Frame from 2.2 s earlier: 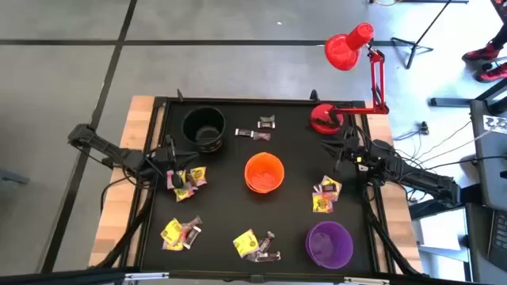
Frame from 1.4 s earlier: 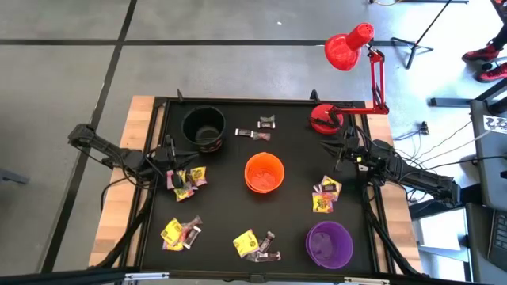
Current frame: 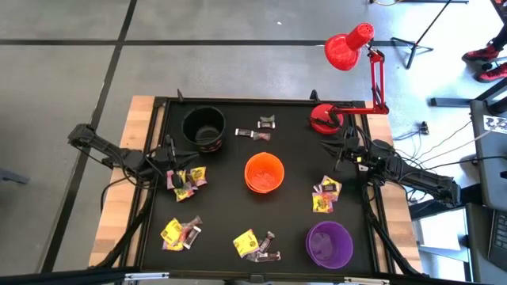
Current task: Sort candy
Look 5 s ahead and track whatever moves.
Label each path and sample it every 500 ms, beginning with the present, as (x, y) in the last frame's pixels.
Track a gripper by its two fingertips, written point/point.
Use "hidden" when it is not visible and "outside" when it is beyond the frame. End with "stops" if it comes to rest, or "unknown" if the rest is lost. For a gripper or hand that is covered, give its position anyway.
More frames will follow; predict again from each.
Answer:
left gripper: (199, 154)/(198, 153) (199, 154)/(198, 153) (199, 154)/(198, 153) (199, 154)/(198, 153) (199, 154)/(198, 153) (199, 154)/(198, 153) (189, 154)/(188, 151) (172, 156)/(172, 153) (187, 146)/(186, 144) (217, 131)/(215, 128) (233, 129)/(231, 126)

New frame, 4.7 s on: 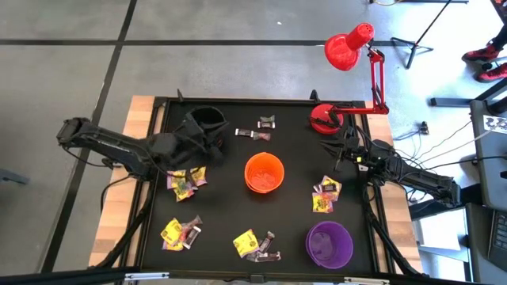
left gripper: (229, 124)/(227, 122) (235, 131)/(234, 129) (246, 134)/(243, 131) (246, 133)/(245, 130) (231, 141)/(228, 136) (219, 151)/(213, 146) (212, 159)/(202, 155) (206, 168)/(196, 163) (200, 177)/(190, 172) (196, 180)/(188, 176) (195, 179)/(189, 176)

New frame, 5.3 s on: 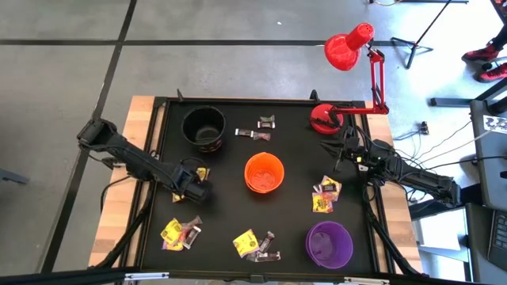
brown wrapped candy bar: hidden (216, 150) (206, 124) hidden hidden (200, 136) stops
left gripper: (194, 179)/(190, 177) (214, 157)/(210, 154) (208, 127)/(204, 126) (207, 125)/(199, 123) (206, 137)/(196, 134) (203, 153)/(194, 148) (195, 167)/(186, 163) (186, 178)/(177, 174) (184, 182)/(175, 178) stops

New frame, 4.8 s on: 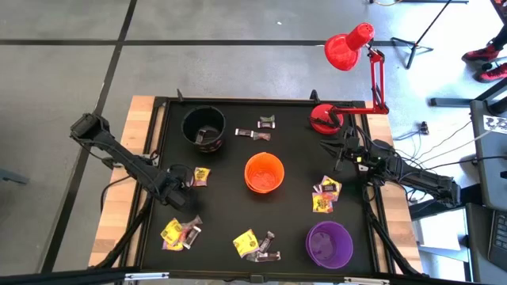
small brown wrapped candy: hidden hidden hidden hidden hidden hidden hidden (248, 165) (262, 168) (262, 177) (262, 180)
left gripper: (183, 185)/(174, 181) (182, 185)/(174, 181) (183, 184)/(175, 180) (181, 184)/(175, 180) (180, 184)/(176, 180) (204, 176)/(201, 173) (228, 169)/(226, 165) (252, 165)/(250, 161) (267, 166)/(266, 162) (271, 168)/(268, 160) (262, 164)/(259, 156)

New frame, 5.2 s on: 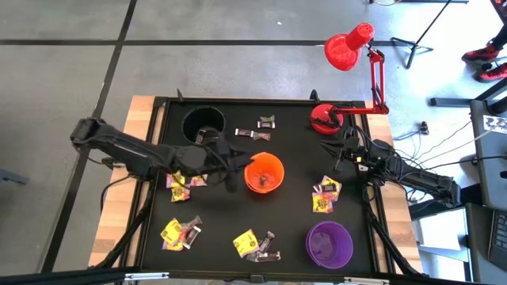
yellow and pink candy packet: (199, 177) hidden hidden hidden hidden (204, 175) (214, 172) (229, 168) (245, 163) (249, 162) (250, 162)
left gripper: (255, 162)/(253, 153) (218, 162)/(212, 156) (212, 170)/(204, 164) (206, 177)/(198, 171) (203, 178)/(198, 174) (203, 176)/(200, 174) (214, 174)/(211, 171) (229, 170)/(227, 167) (245, 166)/(242, 164) (249, 165)/(247, 163) (250, 165)/(247, 163)
right gripper: (319, 142)/(320, 145) (319, 142)/(320, 145) (319, 142)/(320, 145) (320, 141)/(320, 144) (321, 141)/(321, 143) (320, 143)/(320, 146) (318, 144)/(319, 148) (316, 144)/(317, 147) (313, 143)/(315, 146) (291, 158)/(294, 162) (266, 165)/(269, 170)

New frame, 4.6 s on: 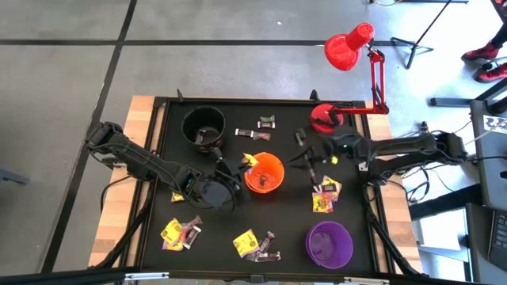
yellow and pink candy packet: (250, 162) (250, 162) (250, 162) (250, 162) (250, 162) (256, 166) (271, 179) (299, 205) (322, 226) (325, 237) (322, 246)
left gripper: (250, 165)/(247, 163) (250, 165)/(247, 163) (250, 165)/(247, 163) (250, 165)/(247, 163) (252, 169)/(244, 162) (244, 173)/(234, 165) (238, 177)/(227, 169) (235, 177)/(226, 170) (236, 174)/(228, 166) (245, 172)/(237, 164) (250, 172)/(242, 164)
right gripper: (286, 162)/(289, 166) (261, 166)/(264, 171) (256, 162)/(258, 168) (252, 159)/(253, 165) (253, 162)/(254, 165) (261, 163)/(262, 165) (278, 174)/(279, 176) (306, 199)/(308, 202) (327, 221)/(329, 223) (334, 227)/(339, 234) (333, 228)/(345, 246)

